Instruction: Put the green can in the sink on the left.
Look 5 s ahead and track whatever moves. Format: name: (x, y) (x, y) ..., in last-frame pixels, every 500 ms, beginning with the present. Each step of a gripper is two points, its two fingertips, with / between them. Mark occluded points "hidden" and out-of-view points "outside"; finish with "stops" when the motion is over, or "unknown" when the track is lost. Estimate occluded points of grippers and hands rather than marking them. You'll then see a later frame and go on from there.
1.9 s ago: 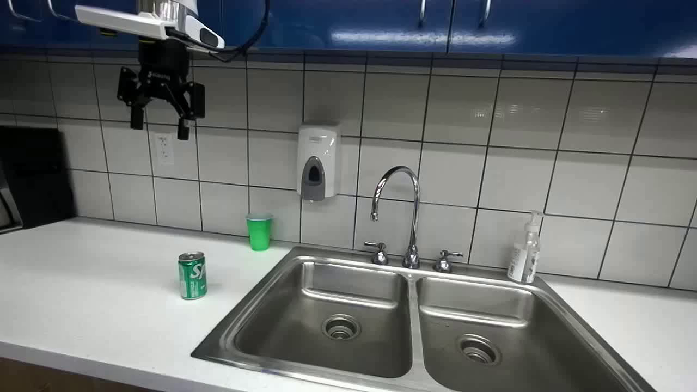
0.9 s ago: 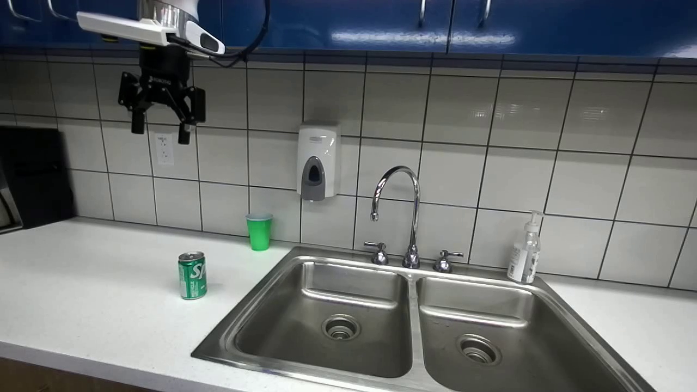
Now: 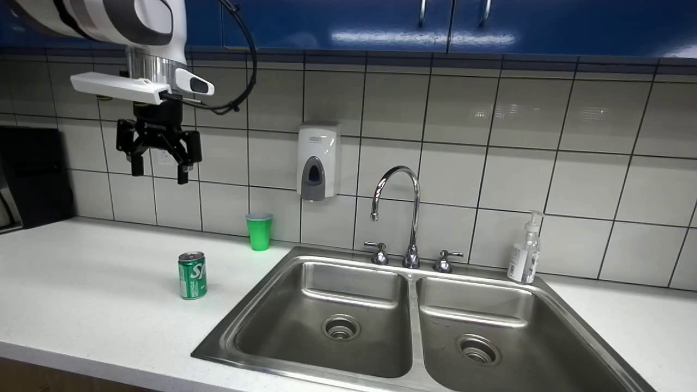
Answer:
gripper: (183, 182)/(140, 176) (185, 205)/(143, 200) (189, 228)/(148, 223) (190, 246)/(150, 242) (192, 258)/(153, 255) (194, 271)/(154, 268) (206, 274)/(168, 272) (212, 282)/(175, 280) (210, 283)/(184, 281) (210, 282)/(184, 281) (213, 278)/(188, 277)

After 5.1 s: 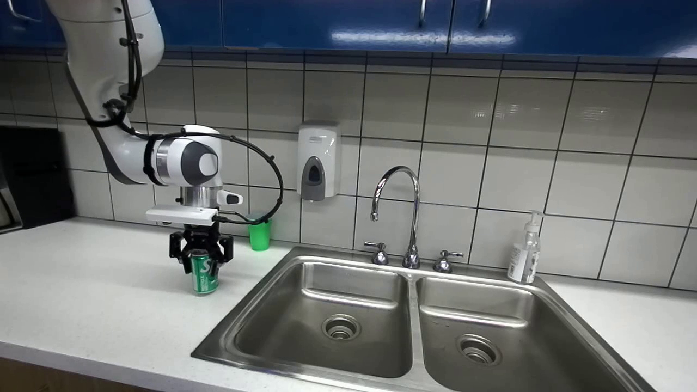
green soda can: (204, 271) (217, 264) (238, 264) (263, 267) (288, 270) (298, 283) (307, 301) (309, 323) (311, 334) (311, 343) (311, 346)
gripper: (214, 277)/(189, 276) (224, 269)/(200, 267) (250, 267)/(225, 263) (279, 270)/(254, 266) (298, 279)/(273, 274) (308, 292)/(283, 287) (317, 309)/(292, 304) (320, 333)/(294, 327) (322, 343)/(296, 337) (321, 354)/(296, 348) (321, 360)/(295, 354)

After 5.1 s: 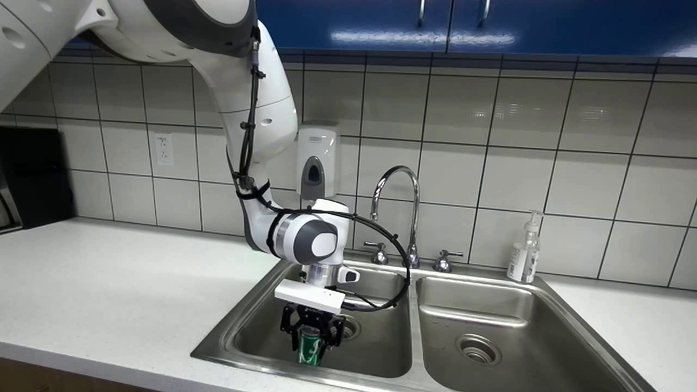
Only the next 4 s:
gripper: (321, 360)/(295, 354) (322, 360)/(292, 352) (322, 352)/(286, 343) (328, 314)/(293, 308) (324, 282)/(289, 276) (284, 266)/(246, 260) (239, 252)/(195, 245) (193, 261)/(143, 252) (158, 278)/(102, 268)

